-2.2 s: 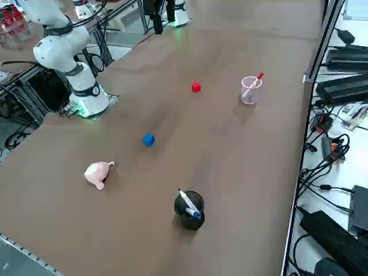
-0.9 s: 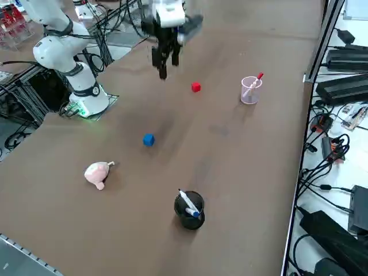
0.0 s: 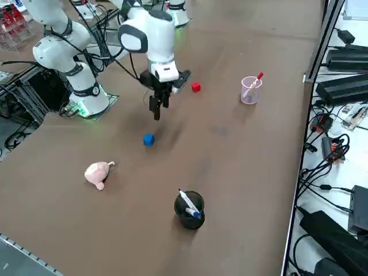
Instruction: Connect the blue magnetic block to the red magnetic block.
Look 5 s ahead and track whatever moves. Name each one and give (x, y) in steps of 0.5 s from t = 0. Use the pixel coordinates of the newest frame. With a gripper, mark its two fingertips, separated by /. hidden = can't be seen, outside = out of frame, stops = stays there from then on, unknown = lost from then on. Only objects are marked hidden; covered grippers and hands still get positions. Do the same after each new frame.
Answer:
blue magnetic block: (149, 140) (149, 140) (149, 140) (149, 140) (150, 140) (151, 140) (152, 140) (167, 142) (173, 141) (180, 140) (183, 140)
gripper: (157, 119)/(166, 107) (153, 134)/(162, 121) (149, 139)/(158, 126) (147, 143)/(155, 130) (146, 144)/(155, 132) (145, 146)/(151, 137) (149, 145)/(154, 139) (163, 148)/(168, 141) (179, 139)/(183, 133) (179, 143)/(184, 137) (179, 146)/(185, 137)

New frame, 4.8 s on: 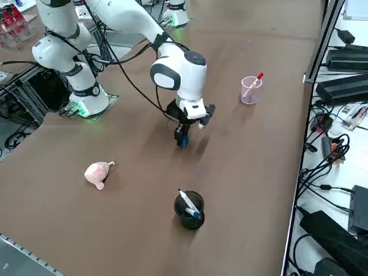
gripper: (180, 145)/(184, 138) (178, 147)/(185, 136) (183, 132)/(191, 119) (193, 94)/(203, 84) (198, 75)/(211, 68) (194, 73)/(209, 68) (188, 77)/(203, 72) (186, 79)/(201, 75) (187, 83)/(202, 78) (186, 86)/(201, 81) (186, 88)/(201, 83)

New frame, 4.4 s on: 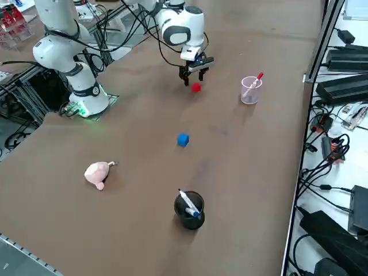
red magnetic block: (196, 87) (196, 87) (196, 87) (196, 87) (196, 87) (200, 90) (207, 94) (202, 110) (198, 122) (195, 126) (192, 129)
gripper: (187, 85)/(201, 80) (186, 88)/(200, 83) (187, 88)/(201, 83) (187, 89)/(200, 84) (189, 90)/(198, 87) (195, 90)/(203, 88) (203, 95)/(212, 95) (199, 113)/(209, 116) (196, 121)/(205, 124) (191, 125)/(200, 129) (187, 128)/(196, 132)

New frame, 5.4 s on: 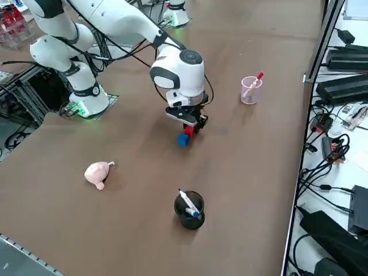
gripper: (187, 129)/(196, 132) (186, 130)/(195, 134) (186, 130)/(195, 134) (185, 132)/(194, 136) (181, 129)/(198, 136) (182, 117)/(202, 121) (182, 100)/(205, 100) (183, 86)/(206, 80) (182, 78)/(199, 67) (183, 64)/(196, 51) (185, 47)/(197, 35)

